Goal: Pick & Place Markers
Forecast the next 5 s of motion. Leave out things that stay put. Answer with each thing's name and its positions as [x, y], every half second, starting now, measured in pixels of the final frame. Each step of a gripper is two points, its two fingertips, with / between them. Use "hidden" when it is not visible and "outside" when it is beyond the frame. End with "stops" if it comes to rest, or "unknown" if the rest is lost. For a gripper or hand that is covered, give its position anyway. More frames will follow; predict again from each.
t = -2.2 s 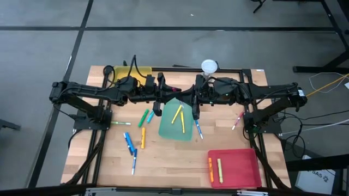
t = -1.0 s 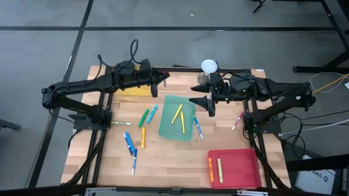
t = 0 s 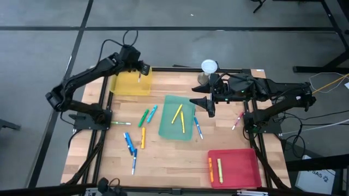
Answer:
red marker: [141, 71] [140, 77] [141, 81] [143, 83] [143, 83] hidden hidden hidden hidden hidden hidden
robot's left gripper: [143, 64]/[144, 65] [143, 70]/[144, 70] [144, 73]/[145, 74] [144, 74]/[149, 75] [149, 68]/[154, 71] [154, 74]/[157, 78] [162, 82]/[164, 87] [164, 84]/[165, 89] stops
robot's right gripper: [190, 100]/[192, 90] [190, 100]/[192, 90] [190, 100]/[192, 90] [190, 100]/[192, 90] [194, 104]/[196, 94] [205, 117]/[206, 107] [231, 126]/[230, 116] [237, 129]/[235, 118] [245, 129]/[243, 118] [246, 129]/[243, 119] [240, 128]/[239, 118]

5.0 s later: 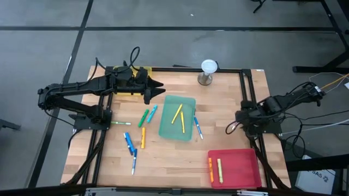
robot's right gripper: [240, 128]/[239, 118] [230, 130]/[237, 125] [231, 126]/[241, 127] [230, 125]/[240, 126] [227, 128]/[237, 128] [222, 128]/[232, 129] [229, 127]/[239, 128] [225, 126]/[235, 128] [228, 126]/[238, 127] [228, 126]/[238, 127] [228, 126]/[235, 127]

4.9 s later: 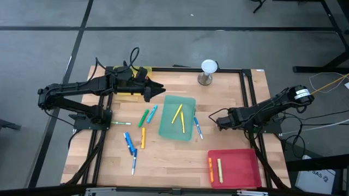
robot's right gripper: [228, 126]/[236, 127] [229, 127]/[232, 127] [230, 127]/[231, 127] [230, 127]/[231, 127] [230, 127]/[231, 127] [229, 126]/[230, 126] [229, 126]/[229, 126] [227, 124]/[227, 124] [220, 121]/[222, 121] [218, 114]/[225, 116] [213, 104]/[222, 107]

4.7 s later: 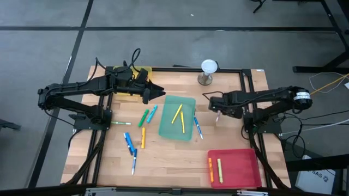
pink marker: [220, 113] [215, 111] [211, 110] [210, 109] [212, 110] [213, 111] [213, 111] [213, 111] [212, 110] [211, 108] [202, 99]
robot's right gripper: [217, 110]/[226, 113] [214, 104]/[222, 106] [210, 106]/[218, 108] [210, 107]/[218, 110] [212, 109]/[217, 110] [214, 109]/[215, 110] [214, 110]/[215, 110] [214, 110]/[215, 110] [214, 110]/[215, 110] [211, 105]/[212, 105] [201, 97]/[202, 97]

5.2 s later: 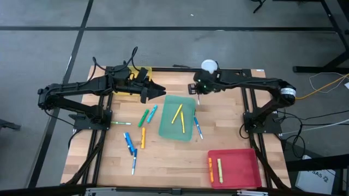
pink marker: [198, 93] [187, 78] [182, 75] [179, 77] [176, 82] [172, 86] [167, 89] [167, 89] [167, 89] [164, 86] [154, 79]
robot's left gripper: [166, 89]/[166, 93] [167, 86]/[166, 91] [170, 84]/[168, 91] [176, 89]/[173, 98] [176, 87]/[173, 95] [176, 87]/[173, 95] [175, 91]/[173, 96] [174, 93]/[174, 94] [174, 93]/[174, 94] [174, 87]/[174, 88] [165, 75]/[165, 76]
robot's right gripper: [197, 90]/[198, 90] [186, 74]/[187, 74] [180, 70]/[180, 69] [178, 77]/[179, 76] [174, 81]/[174, 81] [168, 85]/[169, 84] [166, 87]/[167, 86] [166, 88]/[167, 87] [165, 88]/[167, 86] [171, 84]/[175, 78] [178, 85]/[181, 79]

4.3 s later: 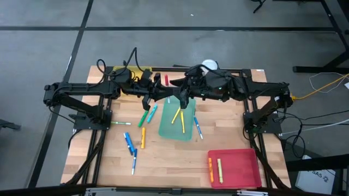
pink marker: [167, 89] [158, 82] [148, 75] [139, 68] [139, 74] [137, 78] [141, 82] stops
robot's left gripper: [174, 92]/[174, 93] [171, 79]/[171, 80] [150, 72]/[151, 72] [140, 71]/[141, 72] [139, 78]/[140, 78] [138, 82]/[139, 82] [137, 81]/[141, 82] [142, 80]/[146, 81] [145, 81]/[148, 82] [147, 93]/[150, 95] [163, 98]/[165, 100]
robot's right gripper: [166, 88]/[170, 82] [178, 83]/[181, 76] [179, 86]/[182, 79] [180, 86]/[185, 79] [180, 86]/[185, 79] [181, 87]/[186, 81] [181, 87]/[186, 81] [183, 88]/[187, 82] [183, 92]/[188, 85] [183, 95]/[187, 88] [192, 101]/[197, 96]

